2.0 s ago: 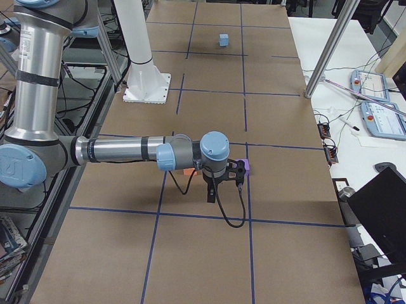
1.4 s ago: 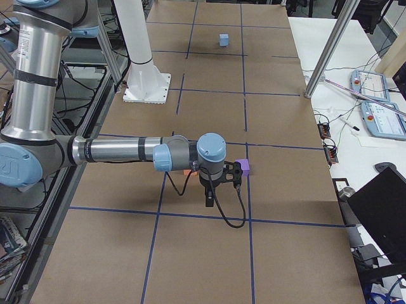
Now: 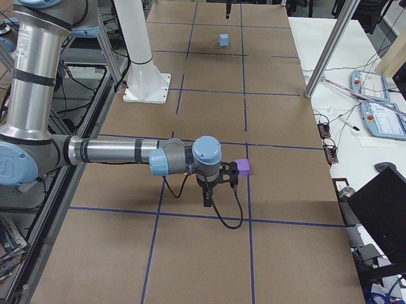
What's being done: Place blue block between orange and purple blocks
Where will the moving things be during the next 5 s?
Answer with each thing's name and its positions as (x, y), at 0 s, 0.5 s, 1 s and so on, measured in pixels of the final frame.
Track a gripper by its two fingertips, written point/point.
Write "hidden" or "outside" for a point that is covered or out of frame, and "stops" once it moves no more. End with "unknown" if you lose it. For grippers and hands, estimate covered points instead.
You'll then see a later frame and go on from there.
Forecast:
light blue block: (224, 40) (224, 40) (225, 41) (225, 46) (219, 67) (213, 87) stops
robot's left gripper: (227, 14)/(227, 18) (223, 32)/(224, 37) (224, 37)/(224, 44) (229, 42)/(229, 46) (222, 65)/(222, 69) (214, 87)/(213, 92) (216, 85)/(215, 92) (226, 60)/(226, 66) (229, 37)/(227, 42) (229, 33)/(227, 38) (229, 32)/(227, 38)
robot's right gripper: (208, 181)/(208, 203) (208, 182)/(208, 203) (207, 183)/(207, 205) (207, 183)/(208, 205) (208, 183)/(208, 204) (208, 182)/(208, 203) (220, 155)/(219, 175) (229, 105)/(226, 121) (221, 79)/(218, 91) (218, 79)/(215, 89) (215, 87)/(214, 96)

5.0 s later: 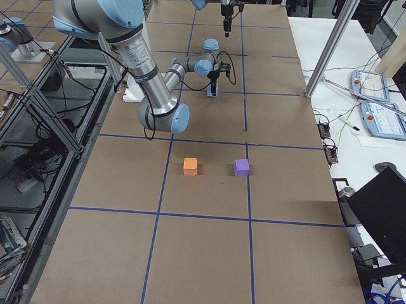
light blue block: (213, 89) (215, 92) (218, 115) (219, 147) (219, 158) (219, 167) stops
robot's left gripper: (229, 32)/(227, 38) (229, 32)/(226, 37) (228, 31)/(226, 36) (228, 30)/(226, 35) (228, 31)/(226, 36) (229, 30)/(227, 35) (231, 25)/(229, 31) (234, 9)/(229, 16) outside/(229, 1) outside outside
robot's right gripper: (214, 88)/(214, 96) (216, 89)/(216, 95) (223, 108)/(222, 115) (222, 144)/(221, 152) (222, 157)/(221, 165) (222, 164)/(222, 172) (222, 158)/(221, 172) (219, 152)/(217, 169) (206, 171)/(205, 192) (196, 184)/(195, 207) (195, 182)/(195, 204)

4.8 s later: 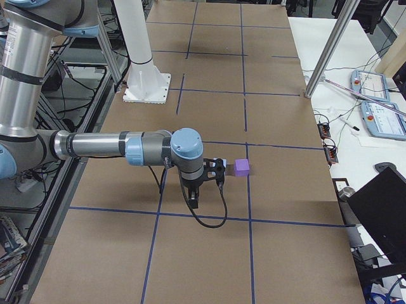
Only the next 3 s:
robot's right gripper: (195, 183)/(195, 205) (192, 184)/(193, 206) (191, 186)/(191, 208) (195, 191)/(195, 213) (198, 194)/(199, 216) (201, 195)/(203, 217) (201, 195)/(203, 216)

